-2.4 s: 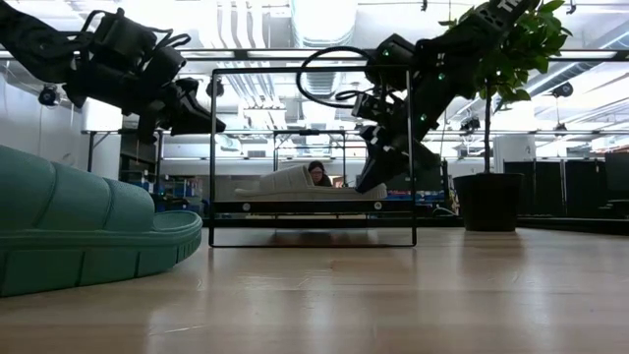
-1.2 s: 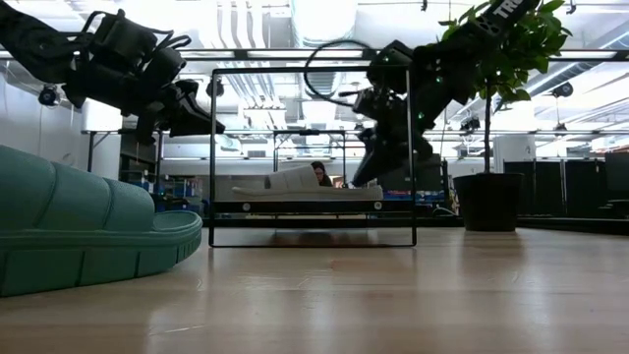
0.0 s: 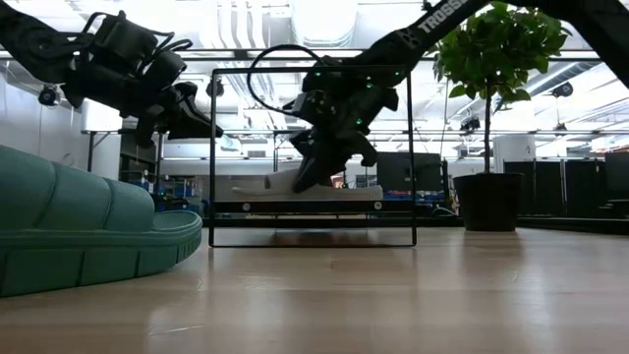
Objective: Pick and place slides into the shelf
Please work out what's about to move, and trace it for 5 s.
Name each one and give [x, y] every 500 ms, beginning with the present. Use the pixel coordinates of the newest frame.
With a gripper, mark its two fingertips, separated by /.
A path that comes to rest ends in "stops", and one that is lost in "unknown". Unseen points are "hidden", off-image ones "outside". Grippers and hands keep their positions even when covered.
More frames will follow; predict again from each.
robot's left gripper: [219, 130]/[219, 130] [216, 125]/[216, 125] [212, 121]/[212, 121] [212, 123]/[212, 123] [212, 124]/[212, 124] [215, 118]/[215, 118] [217, 112]/[217, 112] [221, 101]/[221, 101] [223, 88]/[222, 87] [226, 63]/[225, 49] [210, 33]/[200, 10]
robot's right gripper: [295, 188]/[295, 188] [286, 183]/[286, 183] [282, 181]/[282, 181] [280, 178]/[280, 178] [276, 172]/[276, 172] [278, 93]/[277, 93] [354, 9]/[353, 10] [396, 13]/[395, 15] [408, 45]/[406, 46] [409, 66]/[407, 67] [407, 87]/[405, 88]

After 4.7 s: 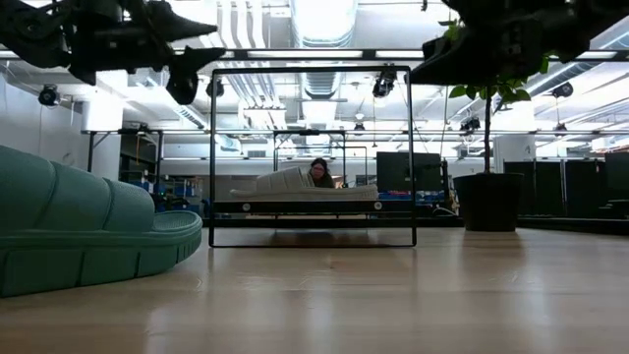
green slide sandal: hidden hidden hidden hidden hidden hidden hidden hidden hidden [12, 155] [39, 128]
robot's left gripper: [223, 50]/[217, 32] [200, 6]/outside [146, 69]/[143, 44] [94, 122]/[79, 95] [41, 166]/[23, 141] [4, 183]/outside outside outside outside outside [7, 53]/[7, 53]
robot's right gripper: [407, 81]/[405, 81] [408, 88]/[405, 89] [408, 88]/[405, 88] [410, 94]/[407, 94] [410, 94]/[408, 94] [411, 94]/[408, 94] [411, 95]/[408, 95] [412, 97]/[409, 97] [412, 97]/[409, 97] [412, 97]/[409, 97] [406, 86]/[404, 87]

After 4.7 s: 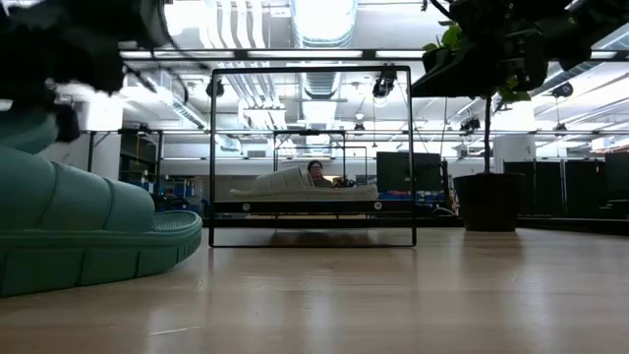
green slide sandal: [12, 155] [57, 111] [91, 82] [154, 71] [183, 72] [209, 72] [235, 72] [239, 75] [244, 76] [273, 57] [305, 20]
robot's left gripper: outside [55, 36]/[55, 36] [108, 13]/[108, 13] [155, 3]/[155, 3] [186, 16]/[186, 16] [210, 15]/[210, 15] [230, 20]/[230, 20] [231, 16]/[231, 16] [245, 14]/[239, 12] [226, 1]/[223, 5] outside/[217, 15]
robot's right gripper: [410, 94]/[407, 94] [407, 86]/[404, 87] [388, 34]/[386, 35] outside outside/[254, 4] outside outside [249, 6]/[251, 8] [259, 20]/[259, 21] [292, 2]/[293, 3] outside

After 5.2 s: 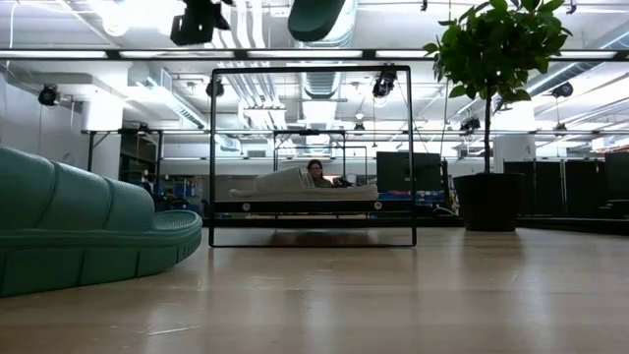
green slide sandal: [318, 5] [323, 3] [325, 2] hidden hidden hidden hidden [308, 5] [314, 7] [306, 3] [307, 2]
robot's left gripper: [226, 5]/[224, 26] outside outside outside outside/[308, 1] outside/[318, 4] outside [285, 15]/[286, 19] outside outside outside

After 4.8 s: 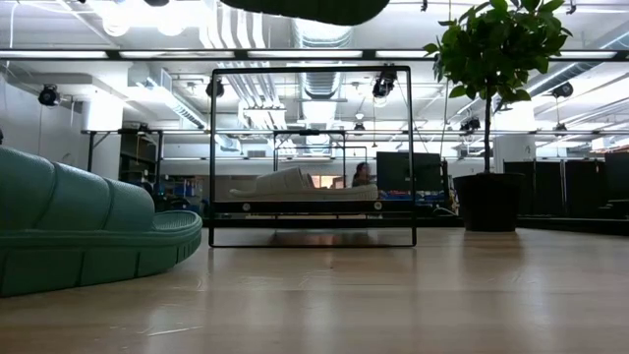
green slide sandal: [305, 2] [311, 3] [329, 1] [341, 0] [326, 1] [316, 9] [324, 43] [333, 88] [338, 108] [342, 141] [347, 168]
robot's left gripper: outside outside outside outside outside outside outside outside outside outside [215, 1]/outside
robot's right gripper: outside outside outside outside outside [392, 16]/[391, 14] [390, 59]/[389, 57] [401, 99]/[399, 96] [403, 126]/[402, 123] [401, 172]/[399, 169] [406, 166]/[405, 163]

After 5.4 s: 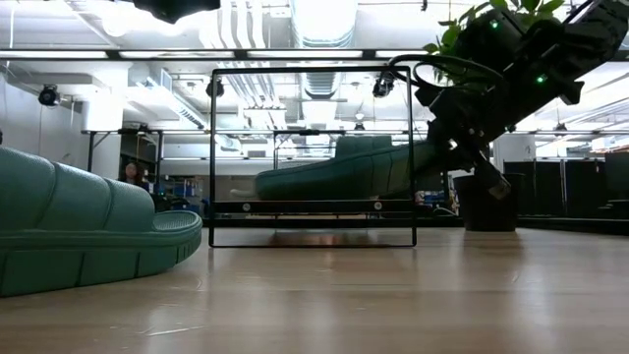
robot's left gripper: [217, 4]/outside [217, 4]/outside [218, 5]/outside [218, 4]/outside [220, 7]/outside [221, 10]/outside [223, 13]/outside [227, 19]/[216, 7] [226, 20]/[216, 8] stops
robot's right gripper: [410, 176]/[409, 173] [418, 187]/[410, 172] [425, 183]/[417, 172] [447, 176]/[437, 167] [417, 167]/[407, 159] [401, 180]/[393, 172] [395, 174]/[389, 167] [392, 169]/[391, 169] [390, 165]/[390, 165] [385, 165]/[385, 165] [388, 171]/[387, 169]

